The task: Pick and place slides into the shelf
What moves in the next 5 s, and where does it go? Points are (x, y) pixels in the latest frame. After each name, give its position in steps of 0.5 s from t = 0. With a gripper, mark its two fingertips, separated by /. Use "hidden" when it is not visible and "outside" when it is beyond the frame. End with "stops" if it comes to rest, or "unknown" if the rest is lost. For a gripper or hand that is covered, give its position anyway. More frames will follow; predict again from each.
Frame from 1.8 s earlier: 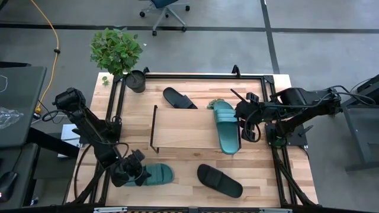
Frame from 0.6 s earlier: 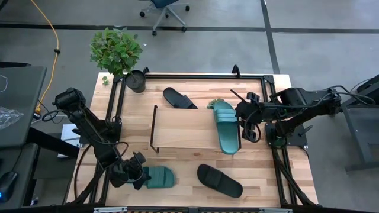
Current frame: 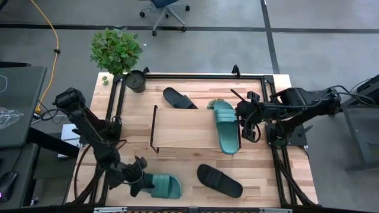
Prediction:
teal slide sandal: (154, 184) (164, 180) (177, 152) (185, 127) (188, 106) (191, 94) (191, 93) (191, 92) (191, 92) (200, 75) (204, 84)
robot's left gripper: (154, 188)/(154, 188) (161, 183)/(161, 183) (172, 160)/(172, 160) (181, 129)/(181, 129) (185, 108)/(185, 108) (186, 98)/(186, 98) (185, 96)/(185, 96) (185, 97)/(185, 97) (185, 97)/(185, 97) (187, 97)/(190, 101) (186, 98)/(188, 105)
robot's right gripper: (234, 122)/(235, 116) (234, 122)/(235, 116) (228, 117)/(229, 111) (238, 98)/(240, 93) (230, 97)/(231, 92) (223, 87)/(225, 78) (211, 86)/(214, 76) (208, 82)/(210, 75) (208, 79)/(208, 77) (217, 64)/(217, 63) (223, 62)/(223, 61)

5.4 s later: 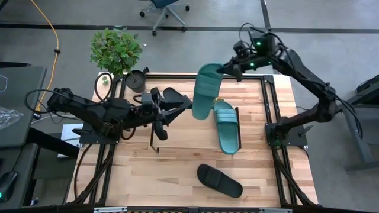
teal slide sandal: (207, 91) (204, 108) (204, 117) (204, 121) (204, 124) stops
robot's right gripper: (217, 71)/(217, 71) (209, 88)/(209, 87) (206, 97)/(207, 96) (207, 100)/(207, 100) (205, 103)/(205, 103) (208, 104)/(208, 103) (207, 105)/(207, 104) (209, 105)/(210, 102) (210, 102)/(212, 97) (210, 99)/(211, 94) (209, 102)/(210, 97)

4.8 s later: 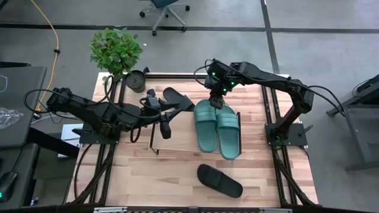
robot's left gripper: (180, 104)/(182, 108) (179, 106)/(181, 111) (178, 106)/(181, 111) (178, 106)/(181, 111) (178, 107)/(180, 112) (178, 107)/(180, 112) (177, 108)/(180, 113) (176, 111)/(178, 116) (176, 115)/(178, 120) (172, 122)/(172, 128) (170, 127)/(169, 132)
robot's right gripper: (209, 101)/(210, 96) (209, 102)/(210, 97) (211, 105)/(212, 99) (212, 105)/(212, 100) (210, 110)/(210, 104) (212, 112)/(211, 106) (213, 103)/(214, 98) (226, 97)/(228, 93) (234, 120)/(236, 118) (227, 130)/(228, 130) (219, 155)/(220, 155)

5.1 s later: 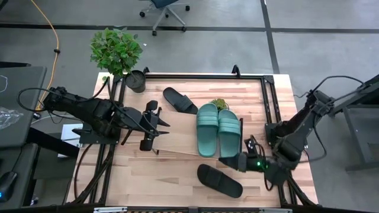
black slide sandal: (220, 181) (220, 181) (220, 181) (220, 181) (220, 181) (220, 181) (220, 181) (220, 181) (218, 188) (217, 194) (215, 201)
robot's left gripper: (170, 127)/(169, 132) (170, 126)/(169, 132) (170, 127)/(169, 133) (169, 131)/(168, 137) stops
robot's right gripper: (219, 159)/(220, 159) (215, 190)/(217, 191) (215, 190)/(218, 190) (218, 184)/(221, 184) (214, 189)/(218, 189) (216, 186)/(220, 186) (212, 186)/(216, 186) (210, 183)/(212, 183) (211, 189)/(211, 189) (210, 193)/(210, 193) (207, 206)/(207, 206)

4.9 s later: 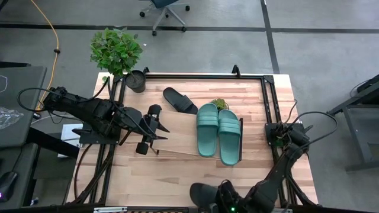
black slide sandal: (215, 201) (213, 203) (218, 161) (210, 138) (203, 115) (195, 106) (187, 117) (184, 123) (185, 125) (186, 128) (186, 130)
robot's left gripper: (169, 133)/(168, 138) (169, 133)/(168, 138) (168, 131)/(166, 137) (166, 123)/(165, 129) (165, 120)/(165, 125) (164, 115)/(165, 121) stops
robot's right gripper: (208, 204)/(208, 204) (208, 208)/(208, 208) (218, 172)/(218, 172) (211, 135)/(211, 135) (207, 113)/(207, 113) (203, 111)/(203, 111) (194, 123)/(194, 123) (191, 135)/(191, 135) (193, 134)/(193, 134) (194, 134)/(194, 134) (194, 137)/(193, 134)

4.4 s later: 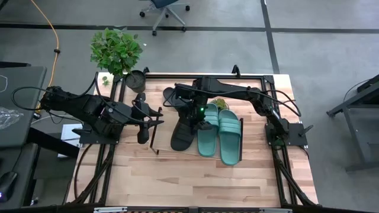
robot's left gripper: (163, 116)/(164, 121) (163, 116)/(164, 121) (163, 116)/(164, 121) (163, 116)/(164, 121) (163, 115)/(163, 121) (164, 104)/(165, 109) (166, 92)/(166, 97) (171, 89)/(171, 93) (176, 91)/(176, 94) (179, 94)/(179, 97) (179, 97)/(180, 99)
robot's right gripper: (193, 134)/(193, 134) (195, 136)/(193, 134) (192, 134)/(191, 132) (191, 132)/(190, 128) (188, 122)/(186, 118) (191, 108)/(191, 104) (208, 89)/(210, 83) (207, 84)/(210, 79) (212, 83)/(214, 79) stops

